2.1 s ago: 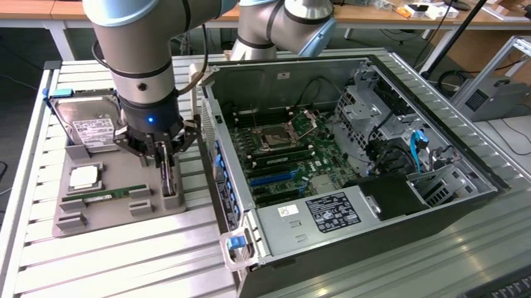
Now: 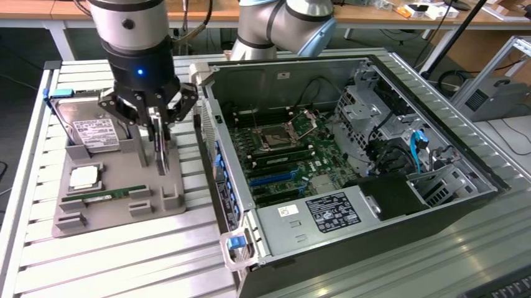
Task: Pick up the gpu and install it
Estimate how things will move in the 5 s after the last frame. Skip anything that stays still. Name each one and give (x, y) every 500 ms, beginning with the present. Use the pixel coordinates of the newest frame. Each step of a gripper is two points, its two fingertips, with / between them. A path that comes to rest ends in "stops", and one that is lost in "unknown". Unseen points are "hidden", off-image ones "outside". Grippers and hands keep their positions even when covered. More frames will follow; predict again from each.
graphics card: (160, 143) (158, 131) (156, 120) (154, 108) (152, 96) (150, 88) (152, 84) (156, 83) (176, 81) (196, 79) (214, 78)
gripper: (166, 137)/(155, 138) (164, 124)/(152, 125) (162, 111)/(149, 112) (159, 100)/(147, 101) (157, 87)/(143, 87) (155, 76)/(141, 77) (155, 76)/(141, 77) (163, 75)/(149, 76) (177, 74)/(163, 75) (198, 73)/(185, 73) (216, 71)/(204, 72)

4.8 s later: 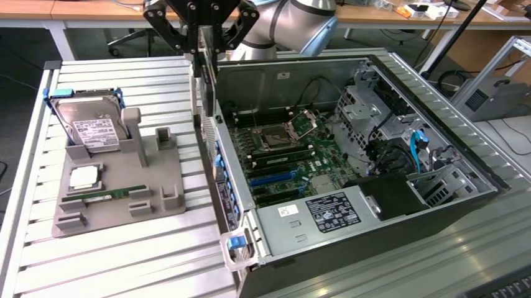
graphics card: (207, 79) (225, 77) (243, 75) (261, 74) (278, 73) (295, 71) (309, 70) (322, 69) (334, 68) (344, 67) (354, 65)
gripper: (210, 72)/(197, 72) (226, 71)/(214, 71) (245, 69)/(233, 70) (262, 68)/(251, 68) (277, 67)/(266, 67) (294, 65)/(283, 66) (308, 64)/(298, 65) (321, 63)/(311, 64) (338, 62)/(328, 63) (350, 61)/(341, 62) (361, 60)/(352, 61)

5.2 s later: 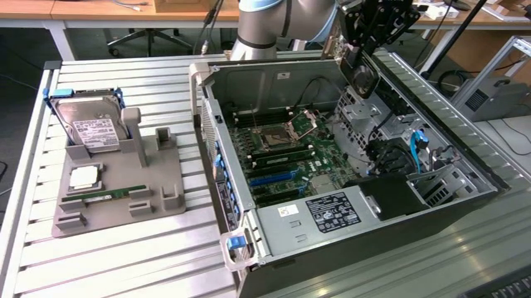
graphics card: (354, 65) (356, 64) (359, 64) (361, 64) stops
gripper: (362, 60)/(353, 61) (364, 60)/(355, 61) (367, 60)/(358, 60) (371, 60)/(362, 60) (375, 61)/(366, 61) stops

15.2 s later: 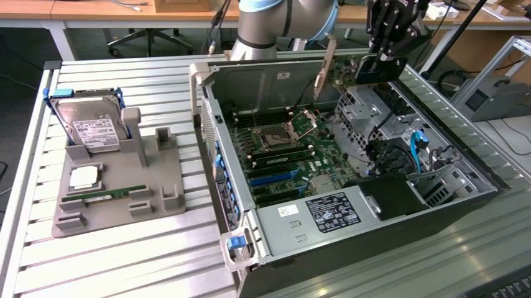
graphics card: (360, 70) (358, 70) (356, 70) (354, 70) (347, 70) (341, 71) (336, 71) stops
gripper: (372, 61)/(377, 67) (369, 60)/(375, 67) (368, 60)/(373, 66) (366, 60)/(371, 66) (360, 61)/(365, 67) (352, 61)/(356, 68) (348, 62)/(352, 68) (348, 62)/(352, 68) stops

